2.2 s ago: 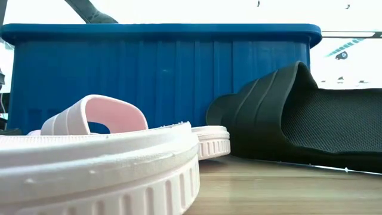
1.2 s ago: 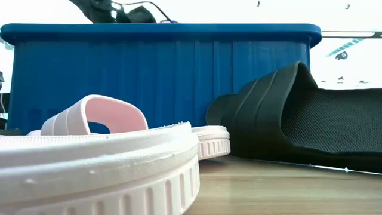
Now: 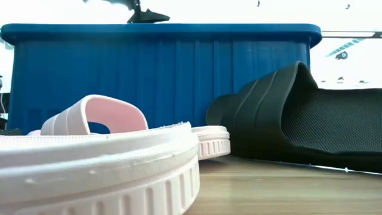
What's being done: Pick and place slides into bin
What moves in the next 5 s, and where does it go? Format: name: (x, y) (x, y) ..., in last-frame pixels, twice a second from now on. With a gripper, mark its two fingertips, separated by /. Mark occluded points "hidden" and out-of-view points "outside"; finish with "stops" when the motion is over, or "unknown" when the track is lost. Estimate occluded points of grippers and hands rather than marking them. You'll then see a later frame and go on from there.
left gripper: (169, 19)/(165, 18) (167, 12)/(163, 12) (164, 6)/(160, 6) stops
right gripper: outside outside outside outside outside outside outside outside (297, 25)/(338, 42) (278, 53)/(320, 68) (265, 67)/(296, 76)

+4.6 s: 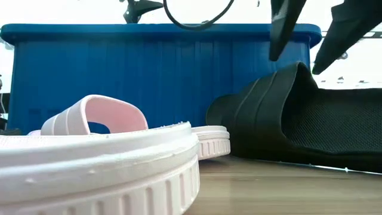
black slide sandal: (303, 121) (302, 115) (300, 110) hidden hidden hidden hidden hidden hidden hidden hidden
right gripper: (273, 60)/(315, 74) (263, 69)/(292, 76) (252, 78)/(268, 78) outside outside outside outside outside outside outside outside

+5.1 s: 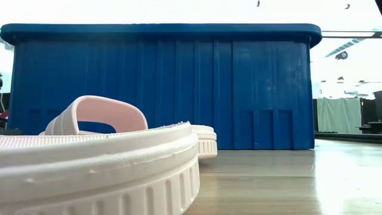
black slide sandal: hidden hidden hidden hidden hidden hidden hidden (171, 1) (178, 13) hidden hidden
left gripper: outside outside outside outside outside outside outside outside (158, 21)/(168, 15) (159, 53)/(167, 50) (152, 69)/(159, 67)

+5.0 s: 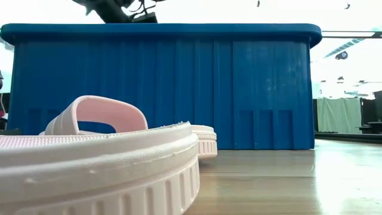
left gripper: (152, 69)/(159, 67) (146, 84)/(153, 82) (143, 93)/(150, 92) (138, 99)/(149, 97) (134, 99)/(155, 97) (137, 87)/(157, 86) (134, 76)/(154, 75) (132, 59)/(151, 58) (133, 39)/(150, 38) outside outside

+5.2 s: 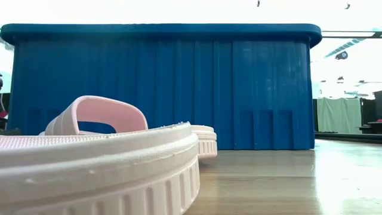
pink slide sandal: (127, 130) (127, 130) (127, 130) (127, 130) (127, 130) (127, 130) (127, 130) (127, 130) (125, 114) (122, 96) hidden
left gripper: outside outside outside outside outside (88, 60)/(112, 44) (75, 96)/(98, 99) (69, 111)/(98, 121) (69, 104)/(87, 111) (69, 91)/(73, 94) outside

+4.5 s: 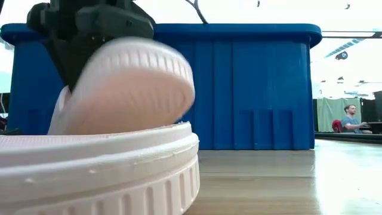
pink slide sandal: (122, 96) hidden hidden hidden hidden hidden hidden hidden (186, 13) hidden hidden
left gripper: (69, 91)/(73, 94) outside outside outside outside outside outside outside outside outside (189, 62)/(195, 61)

